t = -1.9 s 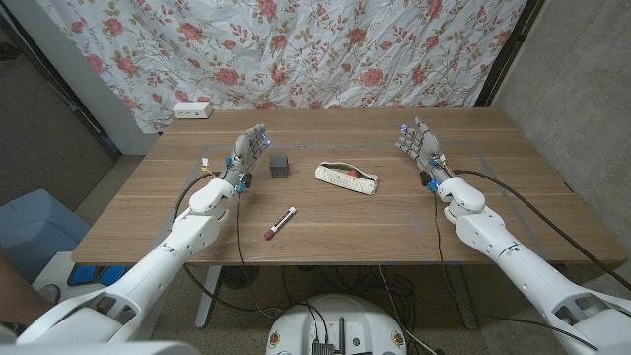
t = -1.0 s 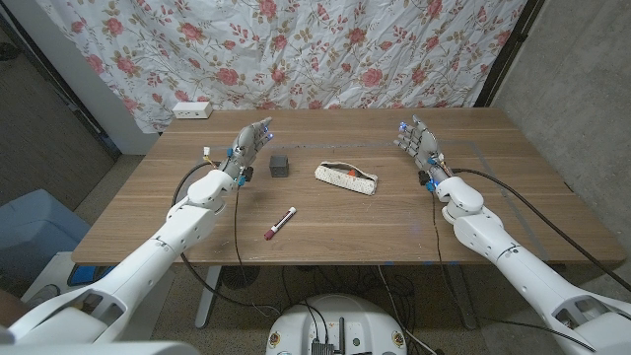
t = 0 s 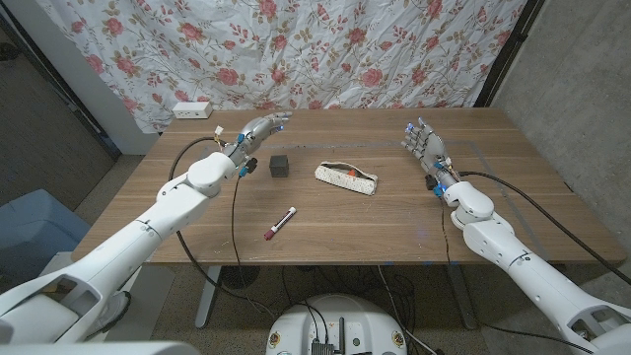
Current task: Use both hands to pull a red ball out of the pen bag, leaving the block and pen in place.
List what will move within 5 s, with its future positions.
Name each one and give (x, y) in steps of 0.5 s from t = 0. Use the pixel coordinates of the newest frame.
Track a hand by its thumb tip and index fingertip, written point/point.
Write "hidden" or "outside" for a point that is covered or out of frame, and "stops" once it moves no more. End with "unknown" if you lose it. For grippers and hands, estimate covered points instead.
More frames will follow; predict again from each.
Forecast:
left robot hand: (282, 127)/(291, 113) (291, 128)/(299, 116) (300, 129)/(307, 118) (309, 130)/(315, 120) (317, 137)/(321, 126) (322, 144)/(326, 133) (327, 150)/(331, 141) (330, 155)/(334, 146) (332, 161)/(335, 154) (333, 166)/(337, 160) (334, 169)/(338, 164)

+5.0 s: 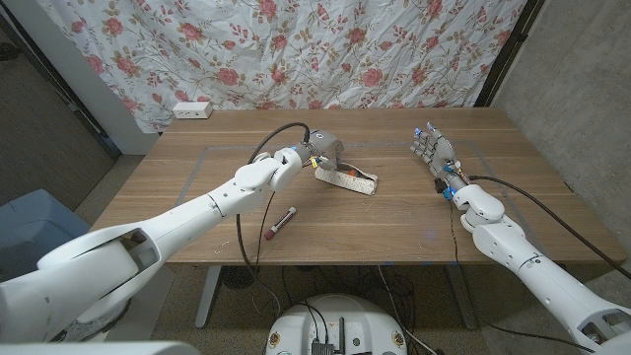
left robot hand: (334, 169)/(338, 164) (334, 169)/(338, 165) (333, 170)/(338, 166) (332, 171)/(337, 167) (330, 171)/(337, 166) (327, 173)/(336, 166) (325, 174)/(335, 166) stops
right robot hand: (416, 131)/(428, 123) (416, 133)/(428, 124) (416, 132)/(427, 124) (416, 133)/(427, 125) (416, 133)/(427, 126) (417, 133)/(428, 126) (417, 133)/(428, 126) (414, 130)/(424, 123) (411, 127)/(421, 120) (408, 124)/(417, 117) (403, 133)/(402, 120)

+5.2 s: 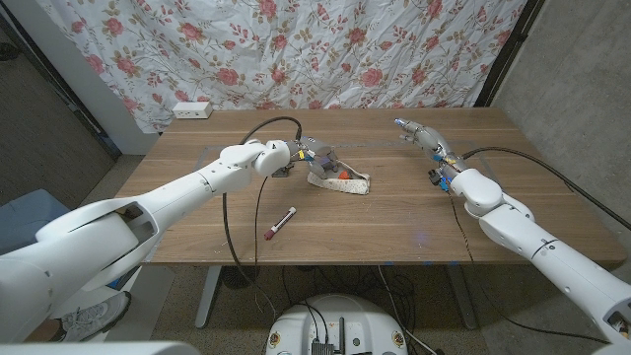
right robot hand: (401, 137)/(395, 121) (398, 136)/(388, 122) (385, 134)/(382, 125) (374, 137)/(377, 127) (369, 144)/(371, 131) (366, 151)/(366, 135) (363, 157)/(362, 140) (359, 161)/(359, 146) (356, 165)/(356, 151) (355, 168)/(354, 155) (353, 172)/(352, 158)

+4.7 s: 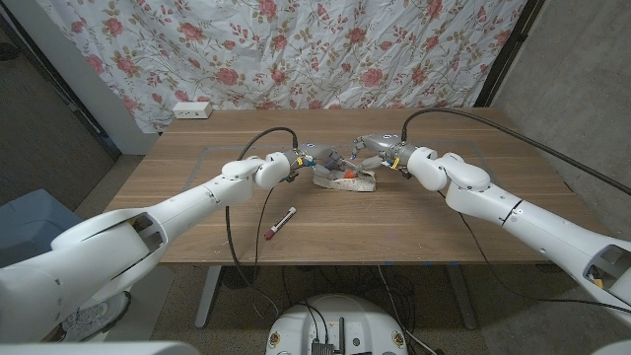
right robot hand: (355, 170)/(353, 156) (352, 174)/(352, 159) (351, 176)/(351, 161) (350, 176)/(350, 162) (350, 176)/(349, 162) (349, 176)/(349, 161) (350, 176)/(348, 161) (352, 177)/(350, 163) (353, 179)/(352, 166) stops

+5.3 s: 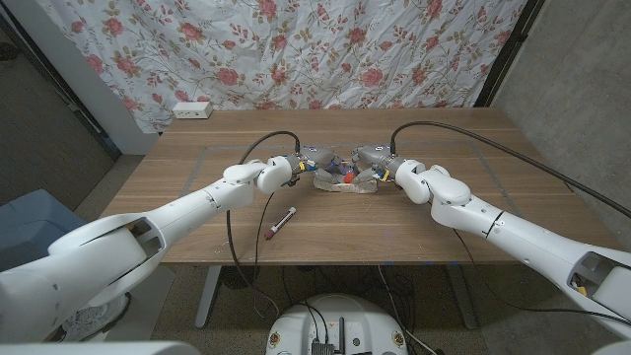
red strawberry-shaped ball: (349, 177) (349, 177) (348, 173) (347, 166) (349, 159) (353, 153) (361, 148) (370, 146) (380, 145) (388, 148) (392, 153)
left robot hand: (335, 181)/(344, 171) (335, 182)/(344, 171) (335, 182)/(343, 171) (335, 181)/(343, 171) (335, 180)/(344, 171) (336, 178)/(346, 168) (337, 174)/(345, 162) (338, 169)/(345, 158) (338, 163)/(342, 151) (334, 155)/(338, 144) (328, 149)/(330, 137)
right robot hand: (354, 180)/(353, 170) (354, 180)/(353, 170) (352, 177)/(351, 165) (351, 171)/(350, 160) (353, 164)/(353, 154) (357, 158)/(358, 147) (364, 153)/(366, 142) (374, 149)/(375, 140) (384, 148)/(385, 139) (392, 151)/(394, 142) (396, 156)/(398, 148)

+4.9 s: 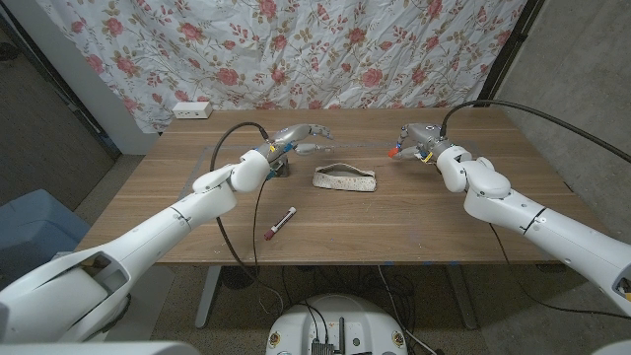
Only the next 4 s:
red strawberry-shaped ball: (392, 152) (392, 157) (392, 161) (394, 164) stops
left robot hand: (330, 150)/(332, 138) (318, 144)/(320, 130) (305, 138)/(304, 125) (294, 136)/(291, 124) (286, 137)/(282, 125) (278, 137)/(274, 126) (273, 137)/(269, 127) (269, 137)/(265, 128) (264, 137)/(260, 128)
right robot hand: (396, 155)/(398, 147) (396, 160)/(398, 152) (395, 165)/(397, 156) (394, 167)/(397, 156) (394, 167)/(397, 154) (393, 166)/(397, 150) (389, 161)/(398, 143) (392, 150)/(401, 138) (394, 140)/(404, 132)

